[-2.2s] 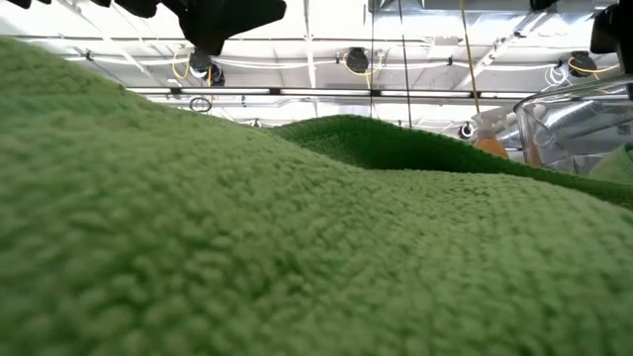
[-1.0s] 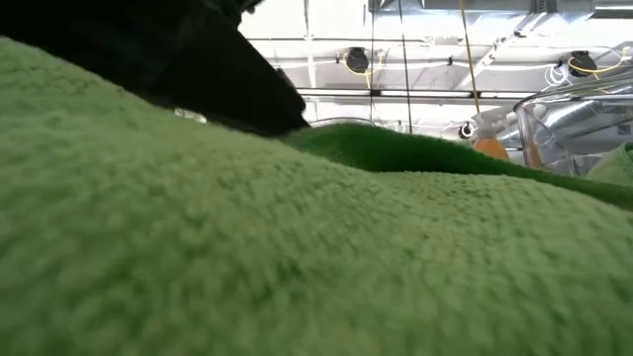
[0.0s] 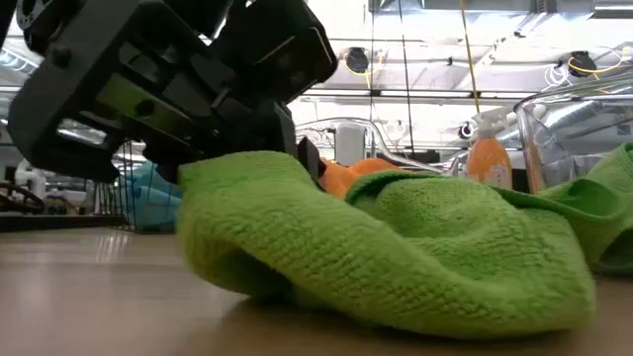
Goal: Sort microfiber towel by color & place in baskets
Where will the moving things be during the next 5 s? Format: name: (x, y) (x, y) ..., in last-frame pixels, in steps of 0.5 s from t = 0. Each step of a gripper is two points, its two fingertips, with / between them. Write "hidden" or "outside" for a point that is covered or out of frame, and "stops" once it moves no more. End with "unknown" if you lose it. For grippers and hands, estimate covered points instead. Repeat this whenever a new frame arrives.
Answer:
green microfiber towel: (391, 252) (359, 163) (328, 73) (319, 19) (344, 17) (465, 18) (613, 47) (617, 133) (615, 154) (616, 166) (617, 177)
robot's left gripper: (365, 263)/(363, 264) (321, 23)/(319, 21) outside outside outside outside (261, 1)/outside (262, 3)/outside (262, 7)/outside (260, 11)/(258, 2) (261, 8)/(259, 5)

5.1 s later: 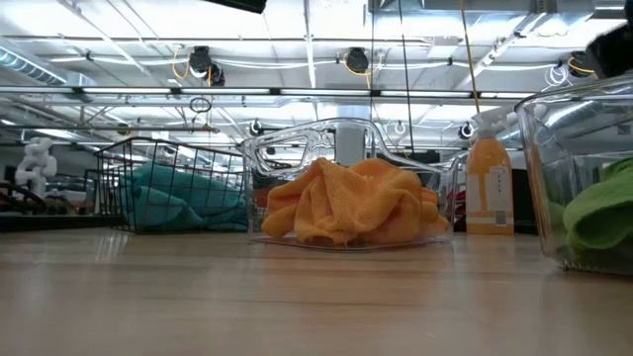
robot's left gripper: (262, 7)/(262, 4) outside outside (263, 56)/(262, 56) (250, 96)/(250, 96) (239, 113)/(239, 113) (218, 119)/(217, 118) (202, 114)/(202, 114) (192, 108)/(192, 108) (183, 110)/(183, 110) (176, 115)/(176, 115)
robot's right gripper: outside (543, 28)/(543, 28) (476, 15)/(476, 15) (465, 74)/(465, 75) (473, 126)/(473, 126) (473, 136)/(473, 136) (473, 132)/(473, 132) (471, 125)/(471, 125) (476, 115)/(476, 115) (480, 117)/(480, 117) (496, 105)/(496, 105)

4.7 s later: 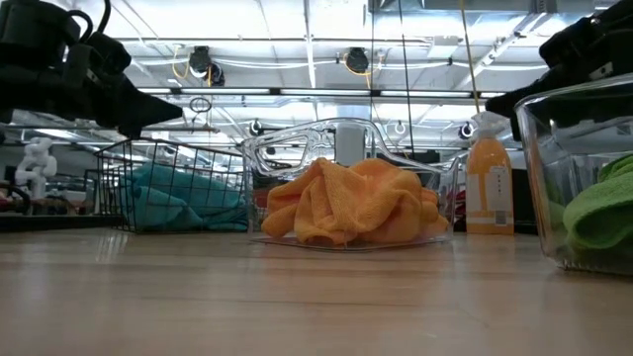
robot's left gripper: (180, 112)/(180, 112) (175, 116)/(175, 116) (175, 114)/(175, 114) (174, 117)/(174, 117) (172, 115)/(172, 115) (161, 99)/(161, 99) (154, 79)/(154, 79) (156, 88)/(155, 88) (159, 87)/(157, 87) (157, 88)/(155, 87) (153, 85)/(152, 85)
robot's right gripper: (486, 104)/(486, 104) (500, 101)/(500, 101) (506, 80)/(506, 80) stops

